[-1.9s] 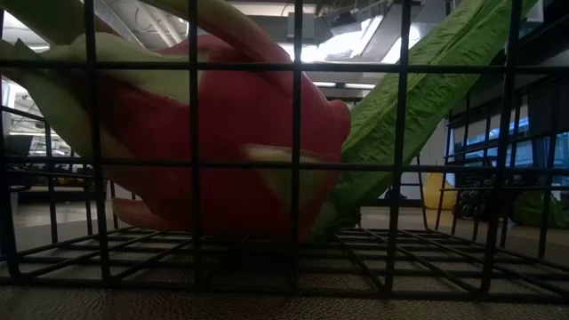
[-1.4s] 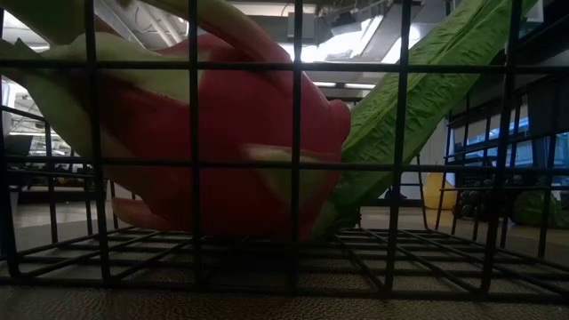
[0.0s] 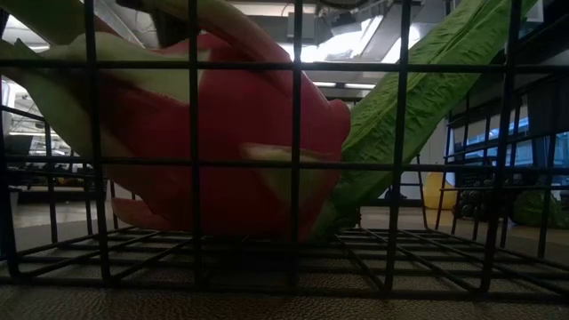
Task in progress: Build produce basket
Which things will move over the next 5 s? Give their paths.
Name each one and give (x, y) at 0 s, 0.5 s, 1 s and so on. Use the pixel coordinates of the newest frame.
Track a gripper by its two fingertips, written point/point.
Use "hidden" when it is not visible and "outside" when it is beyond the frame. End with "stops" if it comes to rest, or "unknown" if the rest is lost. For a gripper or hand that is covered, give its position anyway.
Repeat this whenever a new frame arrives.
black gripper: (178, 111)/(236, 111) (169, 116)/(249, 116) (191, 40)/(244, 36) (213, 22)/(251, 21) (295, 34)/(332, 35) (378, 46)/(413, 49) (439, 77)/(472, 83) (469, 135)/(498, 146) (452, 145)/(473, 152) (431, 152)/(445, 155) (426, 164)/(440, 166)

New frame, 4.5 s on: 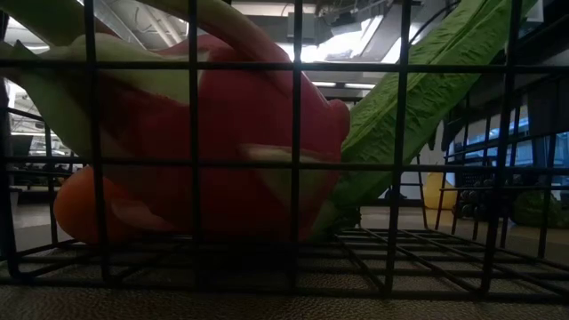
yellow pear: (439, 192) (439, 192) (439, 192) (439, 192) (439, 192) (439, 192) (439, 192) (439, 192) (439, 192) (428, 178) hidden
black gripper: (431, 152)/(445, 155) (426, 164)/(440, 166) (426, 164)/(439, 166) (429, 164)/(442, 166) (432, 169)/(443, 170) (434, 174)/(442, 176) (433, 176)/(442, 178) (433, 177)/(442, 178) (434, 177)/(443, 178) (423, 162)/(434, 163) (393, 118)/(407, 120)

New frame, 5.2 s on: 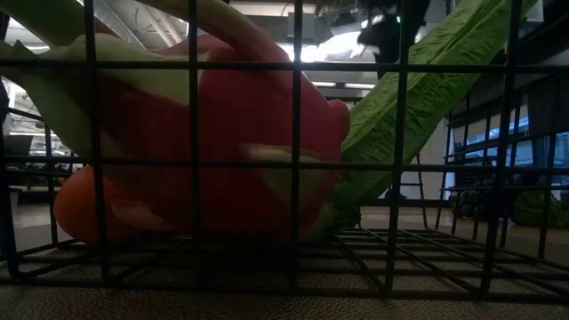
orange carrot: (116, 204) (116, 204) (116, 204) (116, 204) (116, 204) (116, 204) (116, 204) (110, 204) (97, 206) stops
yellow pear: hidden hidden hidden hidden hidden hidden (487, 113) (491, 153) (486, 153) (486, 163) (485, 174)
pink dragon fruit: (201, 130) (201, 130) (201, 130) (201, 130) (201, 130) (201, 130) (201, 130) (196, 128) (190, 125) stops
long green vegetable: (416, 100) (416, 100) (416, 100) (417, 100) (419, 103) (422, 105) (424, 108) (427, 112) (424, 108) (420, 105) (415, 102)
black gripper: (378, 96)/(394, 98) outside outside outside outside outside (462, 48)/(498, 43) (467, 73)/(502, 66) (464, 73)/(501, 66) (459, 53)/(510, 51) (454, 32)/(519, 37)

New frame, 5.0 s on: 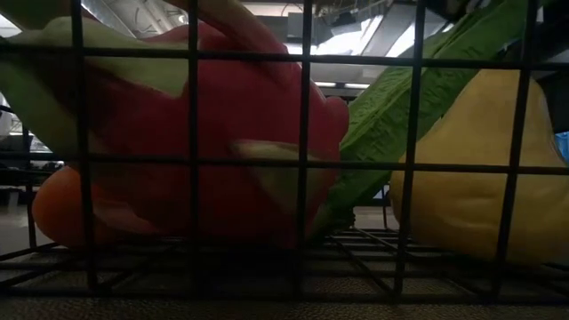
dark grape bunch: hidden hidden hidden hidden hidden hidden hidden hidden hidden (362, 32) (315, 21)
black gripper: (453, 31)/(520, 36) outside outside (504, 115)/(539, 120) (493, 159)/(524, 163) (479, 183)/(508, 186) (476, 188)/(498, 190) (469, 168)/(490, 170) (420, 83)/(442, 86) (382, 22)/(405, 25) outside

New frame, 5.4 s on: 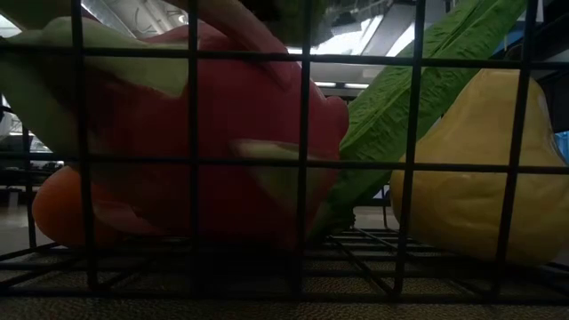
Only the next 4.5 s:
dark grape bunch: (280, 12) (272, 80) (269, 106) (267, 109) (267, 110) (269, 113) stops
black gripper: outside (260, 67)/(292, 67) (254, 83)/(295, 83) (244, 68)/(302, 69) (242, 30)/(310, 35) (240, 7)/(315, 14) outside outside outside outside

